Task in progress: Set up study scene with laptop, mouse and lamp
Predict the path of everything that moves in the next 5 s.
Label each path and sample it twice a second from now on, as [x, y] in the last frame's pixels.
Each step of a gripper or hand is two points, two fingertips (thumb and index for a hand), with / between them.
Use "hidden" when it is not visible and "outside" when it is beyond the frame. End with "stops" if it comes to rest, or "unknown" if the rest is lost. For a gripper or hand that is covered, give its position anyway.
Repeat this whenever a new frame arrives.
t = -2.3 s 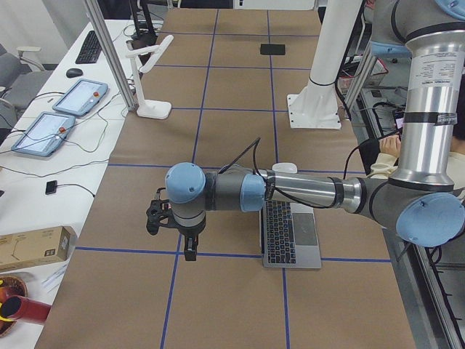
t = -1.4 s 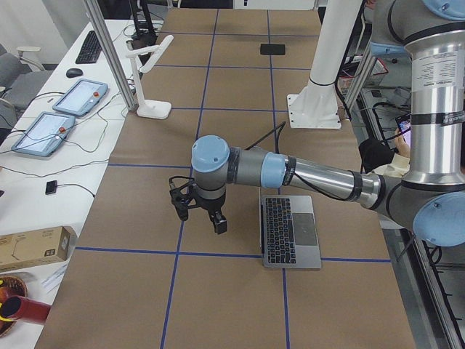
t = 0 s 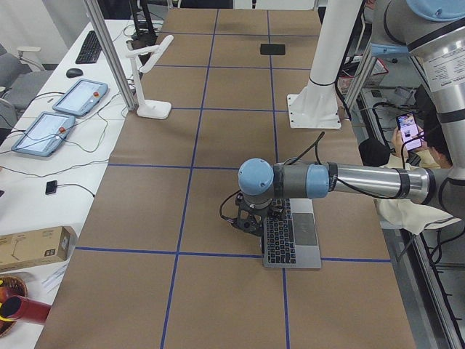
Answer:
grey laptop: [286, 226] [284, 227] [281, 228] [274, 226] [257, 213] [235, 176] [218, 147] [212, 133] [207, 120] [200, 119] [193, 120]
person's hand: [401, 137]/[397, 129] [402, 137]/[397, 129] [402, 137]/[397, 130] [402, 137]/[397, 130] [402, 136]/[397, 130] [403, 134]/[398, 130] [404, 133]/[399, 131] [406, 133]/[401, 133] [407, 133]/[403, 135] [410, 133]/[403, 135] [412, 132]/[403, 135]
robot's left gripper: [274, 218]/[249, 210] [275, 228]/[251, 219] [263, 225]/[251, 221] [248, 214]/[245, 213] [235, 194]/[234, 194] [212, 156]/[210, 156] [202, 117]/[201, 117] [199, 97]/[198, 97] [189, 89]/[188, 89] [184, 94]/[182, 94] [175, 96]/[174, 96]

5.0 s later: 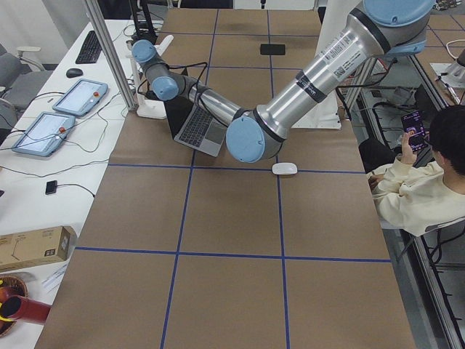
robot's left gripper: [175, 96]/[174, 96] [175, 98]/[174, 98] [177, 96]/[176, 96] [186, 109]/[175, 104] [179, 122]/[161, 111] [173, 153]/[157, 135] [179, 217]/[174, 193] [178, 267]/[181, 241] [185, 278]/[191, 251] [187, 278]/[194, 252] [186, 280]/[194, 254]
robot's right gripper: [263, 9]/[262, 3] [263, 9]/[262, 4] [263, 9]/[262, 4] [263, 9]/[263, 4] [263, 9]/[263, 4] [260, 9]/[260, 4] [258, 11]/[258, 6] [258, 13]/[258, 8] [262, 18]/[261, 17] [265, 23]/[263, 23] [264, 25]/[261, 27]

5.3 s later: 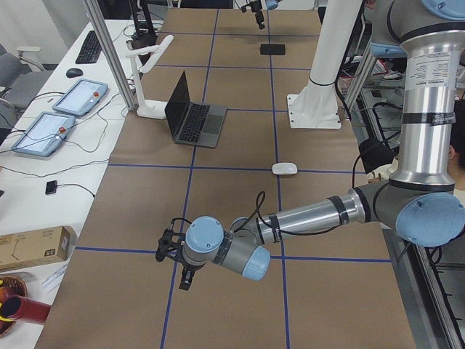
robot's left gripper: [185, 281]/[193, 254] [183, 283]/[192, 256] [182, 285]/[192, 258] [182, 286]/[191, 258] [182, 286]/[191, 259] [182, 287]/[191, 259] [181, 289]/[191, 261] stops
robot's right gripper: [264, 30]/[262, 30] [266, 35]/[263, 35] [268, 36]/[265, 37] [273, 38]/[272, 37] [270, 41]/[269, 39] [271, 44]/[269, 42] [272, 46]/[270, 44] [272, 47]/[271, 46] [271, 46]/[271, 46] [269, 45]/[269, 45] [272, 48]/[271, 47]

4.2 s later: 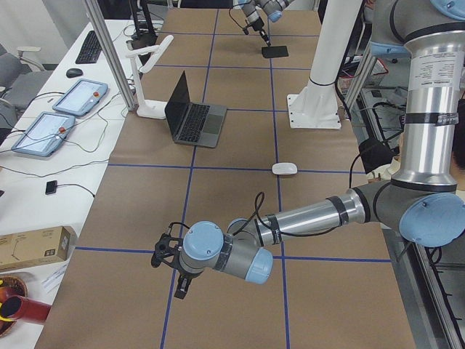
black mouse pad: [275, 52] [274, 51] [274, 51] [274, 51] [274, 51] [275, 52] [276, 53] [272, 52] [261, 49] [248, 46] [235, 48]
robot's left gripper: [181, 289]/[191, 261] [180, 290]/[190, 262] [179, 290]/[189, 262] [178, 289]/[188, 261] [178, 290]/[188, 261] [177, 290]/[188, 261] [176, 289]/[187, 261] [172, 289]/[183, 261] stops
robot's right gripper: [270, 46]/[270, 46] [269, 45]/[269, 45] [273, 49]/[271, 48] [273, 49]/[270, 47] [273, 50]/[270, 47] [272, 50]/[270, 47] [272, 50]/[271, 49] [270, 48]/[270, 48] [256, 41]/[256, 41] [237, 37]/[237, 37] [219, 37]/[219, 37]

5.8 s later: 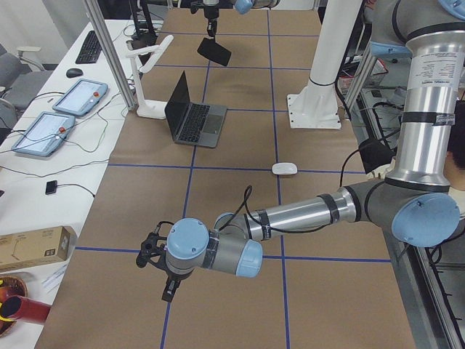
black mouse pad: [214, 52] [214, 56] [215, 79] [216, 83] stops
robot's left gripper: [170, 292]/[182, 263] [171, 293]/[183, 264] [173, 294]/[184, 265] [180, 285]/[188, 255] [199, 236]/[196, 211] [224, 198]/[218, 177] [246, 163]/[240, 147] [270, 153]/[266, 139] [279, 161]/[278, 147] [281, 173]/[281, 158] [280, 180]/[280, 165]
robot's right gripper: [214, 46]/[214, 46] [214, 50]/[214, 50] [212, 52]/[214, 47] [213, 53]/[215, 44] [219, 54]/[220, 45] [226, 51]/[224, 42] [230, 48]/[227, 39] [231, 46]/[227, 37] [229, 42]/[226, 33] stops

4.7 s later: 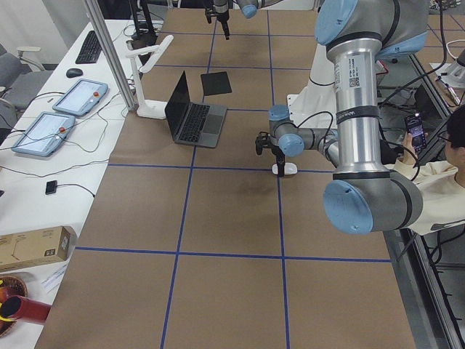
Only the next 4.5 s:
white computer mouse: [285, 169] [288, 170] [291, 172] [297, 169] stops
robot's left gripper: [281, 177]/[281, 162] [280, 180]/[279, 165] [283, 179]/[282, 164] [291, 177]/[290, 162] [298, 173]/[294, 158] [302, 167]/[292, 154] [296, 169]/[281, 159] [304, 172]/[288, 164] [310, 171]/[293, 164] [305, 169]/[294, 164]

